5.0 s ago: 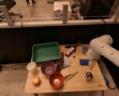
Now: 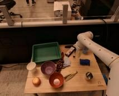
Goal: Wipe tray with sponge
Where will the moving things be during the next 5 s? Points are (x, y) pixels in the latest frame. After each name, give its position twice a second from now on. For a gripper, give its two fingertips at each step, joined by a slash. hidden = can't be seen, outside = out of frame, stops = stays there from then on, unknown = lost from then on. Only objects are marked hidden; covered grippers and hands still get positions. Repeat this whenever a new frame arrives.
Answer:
robot's right gripper: (78, 57)/(74, 47) (78, 56)/(74, 46) (77, 55)/(73, 45) (82, 57)/(77, 47) (86, 61)/(81, 51) (87, 63)/(82, 54) (88, 65)/(82, 56) (85, 65)/(82, 60) (83, 62)/(83, 62) (84, 63)/(82, 61) (83, 62)/(82, 60)

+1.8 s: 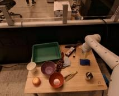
blue sponge: (85, 62) (85, 62) (85, 62) (85, 62) (85, 62) (85, 62) (84, 62) (84, 62) (83, 61) (81, 60) (80, 59)
robot's right gripper: (85, 59)/(80, 50) (87, 62)/(81, 53) (88, 65)/(83, 55) (86, 66)/(82, 58) (84, 63)/(82, 61) (83, 63)/(82, 61) (83, 62)/(82, 60) (84, 62)/(82, 60) (84, 63)/(82, 60) (83, 63)/(82, 61) (83, 64)/(81, 61)

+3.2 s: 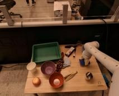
blue sponge: (84, 62) (83, 61) (82, 60) (81, 60) (80, 59) (79, 58) (77, 57) (76, 56) (75, 55) (74, 54) (73, 53)
robot's right gripper: (83, 62)/(82, 60) (84, 62)/(82, 60) (84, 63)/(82, 60) (83, 63)/(81, 61) (83, 64)/(81, 61) (84, 64)/(81, 61) (84, 64)/(81, 61) (83, 64)/(81, 61) (82, 62)/(81, 61) (77, 56)/(76, 56) (70, 52)/(70, 52)

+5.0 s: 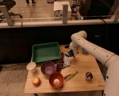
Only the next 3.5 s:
blue sponge: (73, 53) (72, 53) (72, 53) (71, 53) (71, 53) (70, 52) (70, 52) (69, 52)
robot's right gripper: (70, 52)/(70, 52) (65, 51)/(65, 50) (63, 51)/(62, 50) (66, 51)/(66, 51) (64, 52)/(63, 51) (66, 53)/(66, 52) (65, 53)/(65, 53) (67, 53)/(67, 52)

